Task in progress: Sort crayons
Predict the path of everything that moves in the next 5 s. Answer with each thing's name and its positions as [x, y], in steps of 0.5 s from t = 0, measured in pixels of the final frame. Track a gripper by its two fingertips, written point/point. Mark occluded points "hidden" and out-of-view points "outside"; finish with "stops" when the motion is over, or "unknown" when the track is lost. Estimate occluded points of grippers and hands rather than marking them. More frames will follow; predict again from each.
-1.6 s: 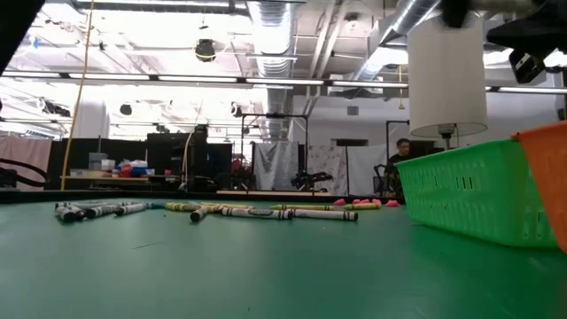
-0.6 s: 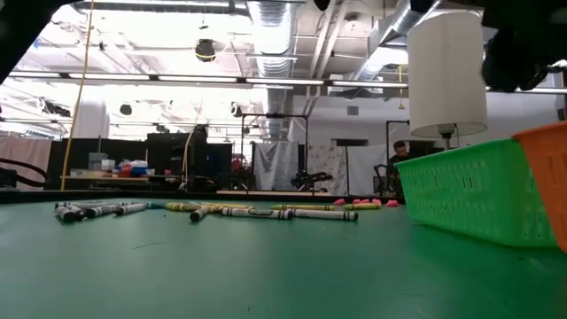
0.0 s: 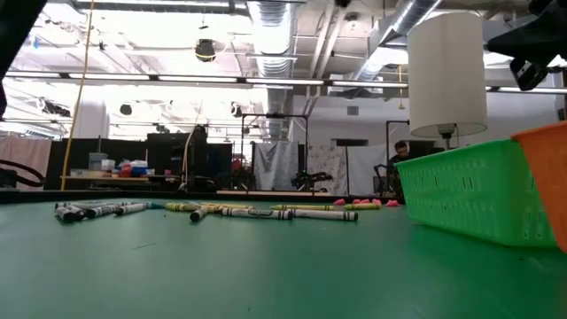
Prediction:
yellow crayon: [358, 206] [358, 206] [358, 206] [358, 206] [358, 206] [358, 206] [360, 206] [366, 206] [372, 206] [377, 206] [381, 196]
yellow crayon: [361, 206] [361, 206] [361, 206] [361, 206] [361, 206] [361, 206] [365, 207] [373, 208] [382, 209] [387, 209] [387, 209]
robot's left gripper: outside [346, 129]/[354, 126] [344, 155]/[351, 153] [355, 170]/[363, 170] [354, 178]/[363, 179] [360, 186]/[369, 187] [360, 200]/[369, 201] [381, 183]/[391, 184] [374, 202]/[383, 204] [372, 210]/[374, 211] [375, 210]/[375, 210]

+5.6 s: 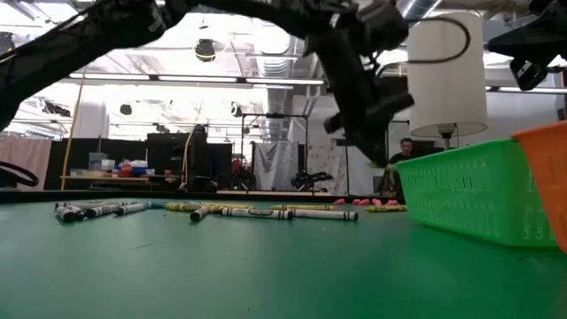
yellow crayon: [386, 165] [512, 36] hidden hidden hidden hidden hidden hidden hidden hidden hidden
yellow crayon: [387, 209] [387, 209] [387, 209] [387, 209] [387, 209] [387, 209] [387, 209] [387, 209] [389, 185] [449, 101] hidden
robot's left gripper: [383, 165]/[383, 165] [456, 67]/[456, 67] outside [488, 35]/[490, 33] [387, 147]/[399, 146] [380, 179]/[395, 184] [378, 192]/[393, 197] [372, 218]/[382, 223] [378, 206]/[379, 206] [419, 111]/[420, 111] outside

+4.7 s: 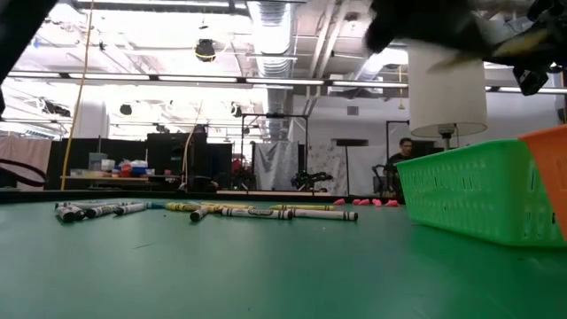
yellow crayon: [302, 207] [302, 207] [302, 207] [302, 207] [302, 207] [302, 207] [302, 207] [302, 207] [302, 207] [303, 208] [317, 179]
robot's left gripper: [499, 49]/[499, 49] outside outside outside outside [299, 109]/[304, 105] [312, 175]/[318, 177] [302, 196]/[305, 200] [295, 205]/[298, 209] [290, 232]/[293, 235] [298, 207]/[298, 207]
robot's right gripper: [484, 56]/[484, 56] [484, 56]/[484, 56] [485, 60]/[485, 60] [486, 68]/[486, 68] stops

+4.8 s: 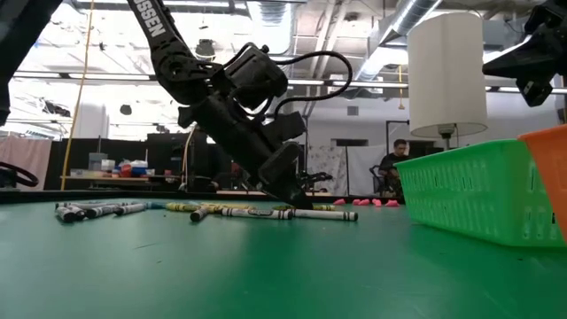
yellow crayon: [304, 208] [337, 134] hidden hidden hidden hidden hidden hidden hidden hidden hidden
robot's left gripper: [291, 228]/[292, 229] [327, 151]/[327, 151] outside outside outside outside outside [316, 108]/[316, 106] [325, 190]/[324, 194] [312, 206]/[308, 210] [303, 239]/[301, 242]

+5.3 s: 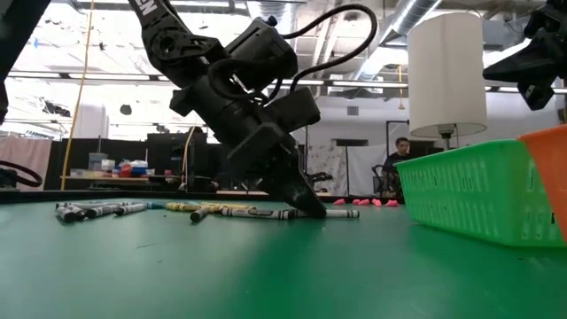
black crayon with grey wrapper: [323, 214] [348, 119] [457, 65] [493, 136] [506, 190] [516, 223] stops
black crayon with grey wrapper: [255, 213] [255, 213] [255, 213] [255, 213] [255, 213] [255, 213] [255, 213] [255, 213] [255, 213] [257, 213] [278, 187]
robot's left gripper: [303, 236]/[303, 236] [343, 127]/[343, 127] [460, 50]/[461, 49] [518, 136]/[518, 136] [513, 125]/[513, 132] [414, 9]/[414, 3] [304, 106]/[303, 107] [278, 175]/[274, 177] [268, 210]/[259, 218] [248, 232]/[247, 234] [291, 192]/[291, 192]

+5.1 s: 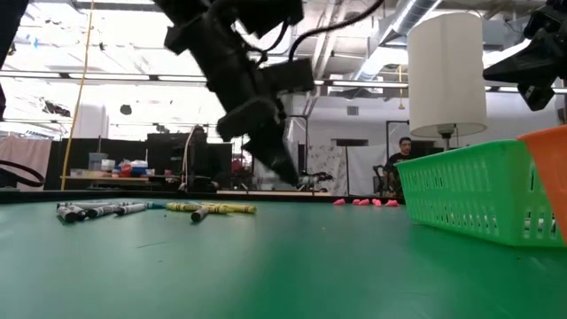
black crayon with grey wrapper: [283, 181] [333, 105] [381, 38] [425, 34] [468, 67] [500, 186] [505, 222] stops
robot's left gripper: [298, 181]/[298, 182] [350, 104]/[350, 104] [395, 37]/[395, 37] outside [507, 53]/[507, 53] [506, 61]/[511, 61] [436, 11]/[445, 5] [223, 29]/[226, 26] [211, 125]/[218, 121] [221, 172]/[237, 168] [191, 180]/[213, 174]

